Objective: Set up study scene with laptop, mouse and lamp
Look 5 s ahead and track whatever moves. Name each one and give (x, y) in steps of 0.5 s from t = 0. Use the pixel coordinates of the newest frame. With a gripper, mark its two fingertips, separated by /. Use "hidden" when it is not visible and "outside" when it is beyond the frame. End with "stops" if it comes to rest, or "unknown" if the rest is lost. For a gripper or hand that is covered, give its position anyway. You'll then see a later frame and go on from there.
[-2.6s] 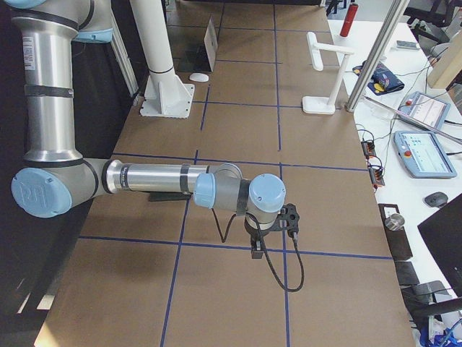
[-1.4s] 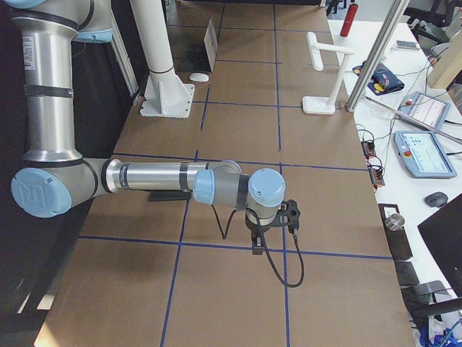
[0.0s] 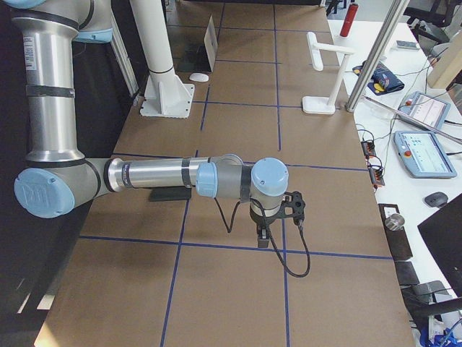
robot's left gripper: outside outside (217, 0)/(228, 6) (206, 11)/(219, 16) (204, 17)/(217, 21) (202, 20)/(216, 24) (200, 23)/(213, 27) (197, 26)/(211, 30) (201, 29)/(208, 31) (211, 25)/(212, 25) (220, 19)/(221, 19)
robot's right gripper: (261, 213)/(263, 239) (262, 210)/(263, 237) (263, 209)/(264, 236) (265, 208)/(266, 234) (265, 208)/(267, 234) (265, 207)/(267, 234) (265, 207)/(267, 233) (265, 207)/(267, 233) (266, 206)/(268, 233) (267, 205)/(269, 231) (268, 203)/(270, 229)

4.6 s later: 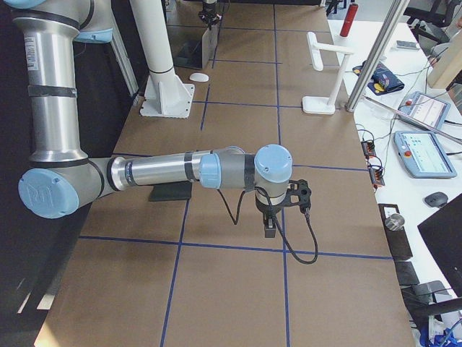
grey laptop: (200, 48) (210, 47) (220, 49) (231, 58) (243, 67) (252, 76) (256, 84) (260, 88) (264, 91) stops
robot's left gripper: (214, 23)/(214, 23) (223, 18)/(223, 18) (235, 17)/(236, 17) (252, 23)/(252, 22) (260, 32)/(261, 32) (264, 47)/(264, 47) (272, 60)/(272, 60) (276, 65)/(277, 65) (278, 68)/(280, 67) (273, 65)/(285, 63) (264, 53)/(281, 51)

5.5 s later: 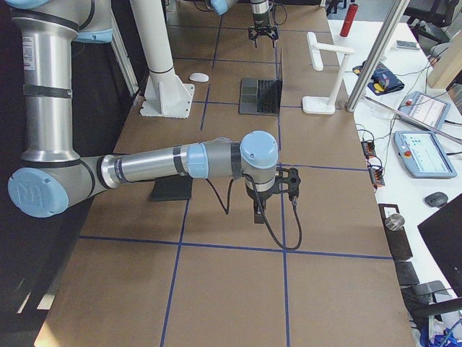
black mouse pad: (172, 187) (172, 187) (172, 187) (172, 187) (172, 187) (172, 187) (172, 187) (172, 187) (172, 185) (174, 182) (184, 170)
robot's left gripper: (254, 43)/(269, 44) (248, 38)/(262, 41) (242, 37)/(253, 41) (235, 41)/(245, 46) (231, 40)/(241, 46) stops
robot's right gripper: (257, 185)/(255, 210) (242, 172)/(238, 194) (224, 170)/(220, 190) (208, 168)/(203, 187) (194, 171)/(189, 189) (185, 179)/(181, 196) (181, 184)/(176, 201) (180, 187)/(176, 201) (178, 192)/(176, 197) (179, 190)/(179, 191) (188, 176)/(188, 176)

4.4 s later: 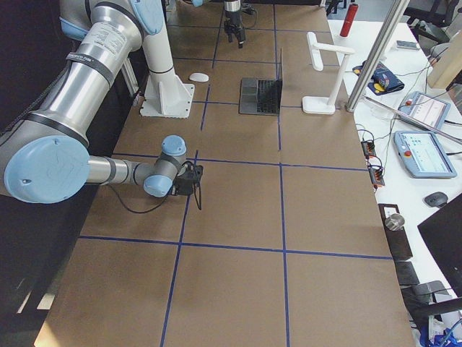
black mouse pad: (173, 183) (183, 172) (194, 160) (206, 149) (225, 138) (236, 135) (246, 133) (254, 132) stops
robot's left gripper: (230, 41)/(240, 47) (230, 41)/(240, 47) (230, 41)/(240, 47) (230, 41)/(240, 47) (230, 41)/(240, 47) (230, 41)/(239, 46) (230, 40)/(239, 46) (230, 41)/(239, 46) (221, 46)/(228, 54) (204, 56)/(207, 65) (196, 62)/(197, 72)
robot's right gripper: (178, 192)/(178, 192) (187, 177)/(187, 178) (198, 164)/(198, 164) (212, 154)/(211, 155) (230, 142)/(230, 142) (247, 138)/(247, 138) (257, 137)/(257, 137) (261, 133)/(260, 138) (268, 124)/(265, 139) (276, 113)/(271, 130) (277, 105)/(270, 121)

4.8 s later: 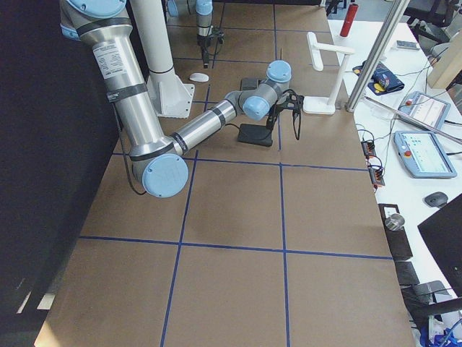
white computer mouse: (199, 77) (199, 77) (199, 77) (199, 77) (200, 77) (202, 74) (204, 72) (209, 75) (217, 82) hidden hidden
robot's left gripper: (198, 60)/(199, 69) (195, 67)/(196, 76) (196, 69)/(196, 79) (198, 69)/(197, 79) (199, 70)/(197, 80) (198, 72)/(197, 80) (199, 72)/(198, 78) (208, 66)/(207, 72) (218, 81)/(218, 87) (233, 96)/(233, 103) (247, 111)/(248, 118)
robot's right gripper: (277, 107)/(271, 123) (276, 104)/(270, 120) (276, 104)/(270, 120) (277, 104)/(270, 120) (276, 104)/(270, 121) (276, 105)/(270, 121) (276, 104)/(270, 121) (277, 104)/(271, 121) (272, 117)/(269, 135) (263, 137)/(262, 156) (259, 139)/(258, 159)

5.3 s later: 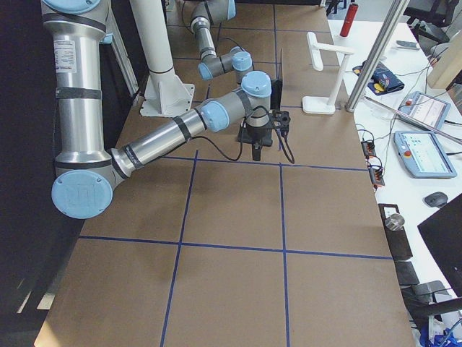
robot's left gripper: (251, 118)/(252, 125) (253, 123)/(254, 130) (254, 119)/(255, 129) (257, 113)/(259, 123) (247, 92)/(249, 101) (240, 61)/(239, 69) (243, 33)/(240, 41) (251, 7)/(248, 15) outside/(252, 2) outside outside
robot's right gripper: (258, 140)/(257, 159) (258, 139)/(257, 158) (258, 138)/(257, 158) (258, 141)/(257, 160) (257, 146)/(257, 164) (258, 164)/(261, 183) (256, 191)/(259, 214) (255, 201)/(258, 225) (253, 209)/(255, 233) (253, 211)/(255, 236) (253, 215)/(254, 240)

